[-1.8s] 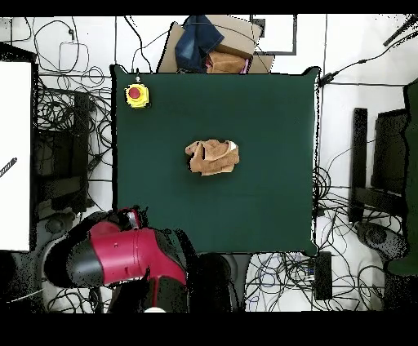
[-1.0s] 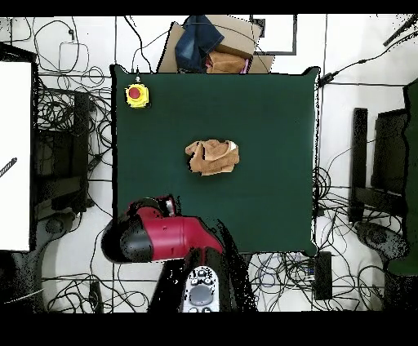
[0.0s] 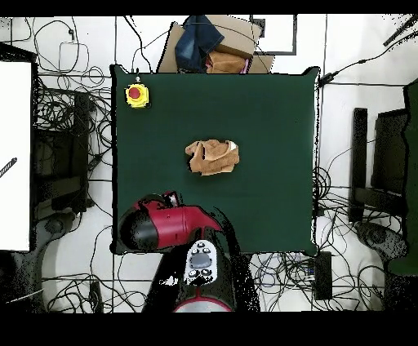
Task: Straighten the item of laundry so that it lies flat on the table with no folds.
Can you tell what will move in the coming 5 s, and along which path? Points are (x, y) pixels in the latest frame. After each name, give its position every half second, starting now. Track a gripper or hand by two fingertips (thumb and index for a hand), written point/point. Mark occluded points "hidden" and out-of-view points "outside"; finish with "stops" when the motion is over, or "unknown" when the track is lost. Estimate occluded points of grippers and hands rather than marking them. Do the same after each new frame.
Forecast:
gripper: (161, 196)/(173, 192) (168, 185)/(180, 181) (183, 180)/(194, 177) (186, 178)/(198, 174) (186, 175)/(197, 171) (187, 172)/(198, 167) (191, 162)/(202, 157) (195, 153)/(206, 148) (198, 149)/(208, 143) (198, 148)/(208, 143) (192, 151)/(202, 145)

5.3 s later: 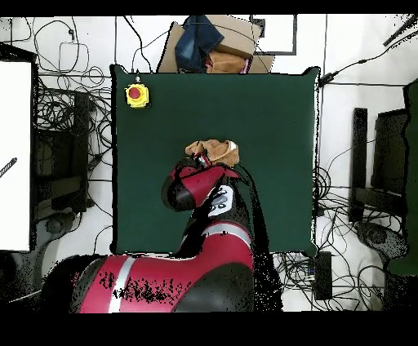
human hand: outside outside outside outside outside outside (398, 33)/(391, 39) (396, 97)/(388, 101) outside outside outside
gripper: (193, 158)/(202, 152) (198, 168)/(207, 162) (205, 169)/(214, 163) (212, 167)/(221, 162) (208, 166)/(217, 160) (201, 165)/(210, 159) (209, 160)/(217, 154) (211, 157)/(219, 151) (201, 153)/(209, 148) (200, 145)/(207, 140) (206, 147)/(213, 141)

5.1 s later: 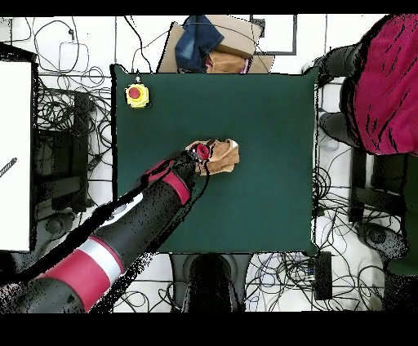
gripper: (207, 147)/(214, 141) (209, 148)/(216, 143) (204, 147)/(210, 142) (200, 140)/(207, 135) (201, 141)/(208, 136) (200, 151)/(206, 146) (200, 157)/(206, 152) (204, 157)/(210, 152) (204, 156)/(210, 151) (208, 157)/(214, 152) (209, 154)/(214, 150)

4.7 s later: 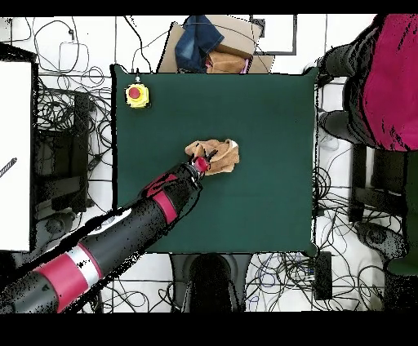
tan towel: (213, 157) (213, 157) (213, 156) (213, 156) (215, 157) (218, 157) (218, 159) (218, 162) (222, 169) (224, 178) (220, 180)
stack of colorful bowls: hidden hidden hidden hidden hidden hidden (387, 54) (362, 59) hidden hidden hidden
human hand: outside outside outside outside outside outside (377, 51)/(363, 71) (369, 61)/(374, 71) outside outside outside
gripper: (209, 156)/(215, 152) (207, 150)/(212, 147) (209, 148)/(209, 148) (212, 149)/(212, 149) (218, 156)/(218, 156) (230, 166)/(230, 166) (229, 173)/(229, 173) (223, 179)/(223, 179) (224, 192)/(224, 192) (215, 197)/(215, 197) (211, 198)/(211, 198)

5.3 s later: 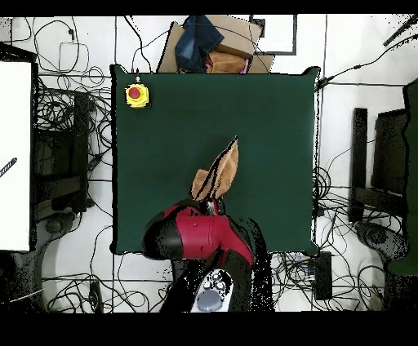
tan towel: (216, 178) (208, 186) (208, 191) (226, 188) (244, 187) (236, 184) (211, 183) (179, 198) (174, 205) (161, 212) (153, 203)
gripper: (210, 199)/(210, 199) (209, 215)/(209, 215) (212, 218)/(212, 218) (242, 214)/(242, 214) (267, 213)/(267, 213) (253, 207)/(253, 207) (200, 210)/(200, 210) (168, 219)/(168, 219) (167, 221)/(167, 221) (150, 237)/(150, 237) (156, 237)/(156, 237)

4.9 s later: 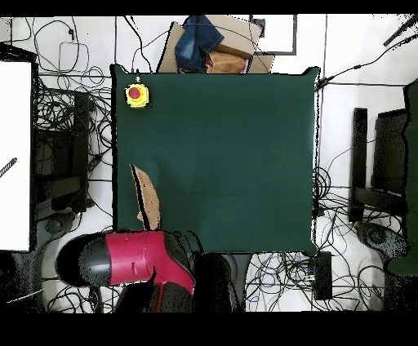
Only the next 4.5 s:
tan towel: (148, 204) (173, 198) (185, 195) (190, 199) (192, 199) (194, 198) (196, 194) (198, 191) (199, 190) (202, 188)
gripper: (153, 237)/(153, 237) (179, 223)/(179, 223) (207, 210)/(207, 210) (218, 216)/(218, 216) (222, 214)/(222, 214) (224, 206)/(224, 206) (226, 187)/(226, 187) (228, 179)/(228, 179) (231, 176)/(231, 176) (234, 172)/(234, 172)

